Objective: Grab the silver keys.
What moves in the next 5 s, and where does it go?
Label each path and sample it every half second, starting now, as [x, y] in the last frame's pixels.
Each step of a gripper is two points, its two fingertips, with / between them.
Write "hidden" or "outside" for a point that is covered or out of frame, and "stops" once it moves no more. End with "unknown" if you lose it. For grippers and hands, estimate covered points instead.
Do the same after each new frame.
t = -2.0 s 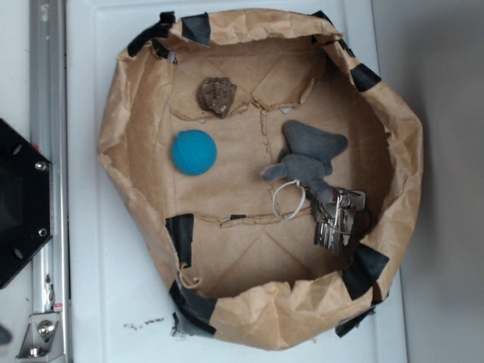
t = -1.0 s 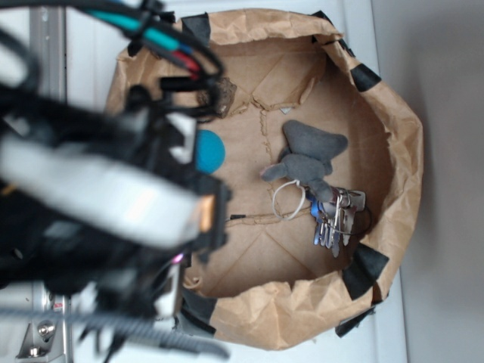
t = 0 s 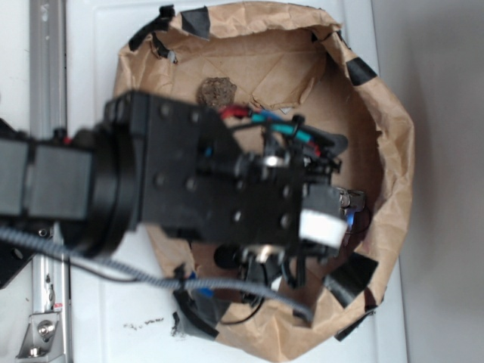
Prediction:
grey plush elephant: [307, 159] [308, 158] [310, 153] [312, 148] [315, 144] [313, 144] hidden [313, 144] [313, 144] [313, 144] hidden
robot's right gripper: [291, 199]/[270, 268] [289, 236]/[264, 301] [312, 237]/[289, 300] [335, 220]/[323, 267] [329, 230]/[323, 250] [291, 215]/[288, 234] [254, 200]/[254, 224] [251, 207]/[248, 245] [275, 194]/[261, 265] [289, 197]/[270, 263] [290, 186]/[272, 255]

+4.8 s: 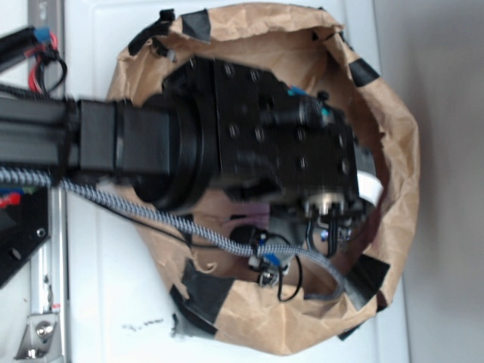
grey plush elephant: hidden [313, 144] [312, 153] [309, 155] [307, 153] [307, 150] [307, 151] [312, 154] [316, 156] stops
robot's right gripper: [291, 194]/[273, 261] [274, 179]/[254, 247] [280, 219]/[251, 278] [322, 246]/[291, 305] [329, 245]/[299, 304] [346, 225]/[323, 285] [351, 224]/[329, 283] [346, 236]/[331, 278] [342, 243]/[333, 268] [339, 246]/[333, 263] [336, 245]/[330, 261]

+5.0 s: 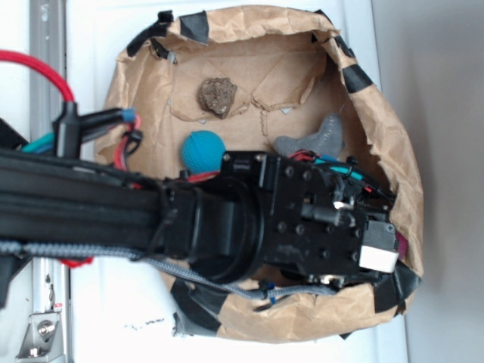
grey plush elephant: [319, 156] [318, 142] [318, 136] [321, 135] [324, 134] [326, 131] [327, 130] [329, 130] [329, 130] [328, 131] [326, 132]
robot's right gripper: [336, 245]/[330, 261] [298, 218]/[293, 235] [285, 195]/[281, 212] [286, 194]/[281, 212] [301, 204]/[289, 251] [304, 202]/[287, 267] [326, 206]/[309, 271] [341, 211]/[325, 274] [336, 205]/[319, 265] [332, 209]/[319, 258] [327, 215]/[320, 244]

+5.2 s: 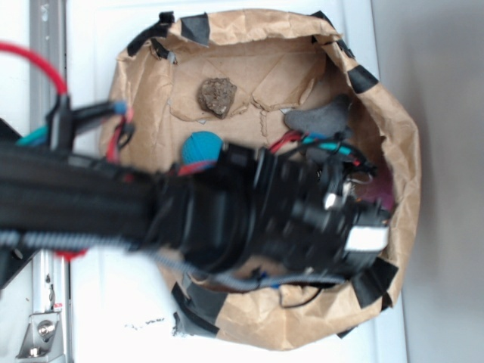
grey plush elephant: [324, 132] [326, 130] [327, 130] [300, 137] [291, 141] [291, 141] [291, 141] [292, 141] [295, 140] [308, 141] [314, 143]
robot's right gripper: [322, 214]/[319, 238] [314, 220]/[312, 236] [312, 218]/[310, 235] [254, 178]/[251, 197] [230, 167]/[228, 186] [235, 167]/[232, 188] [248, 186]/[243, 236] [252, 188]/[245, 256] [259, 184]/[254, 249] [271, 174]/[264, 237] [274, 183]/[266, 239]

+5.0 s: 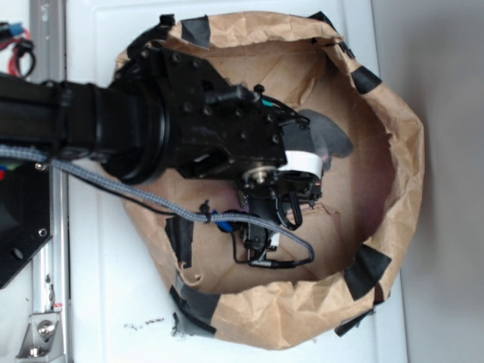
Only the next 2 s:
robot's right gripper: [274, 183]/[266, 239] [272, 195]/[268, 226] [269, 202]/[267, 220] [268, 203]/[266, 220] [254, 216]/[252, 237]

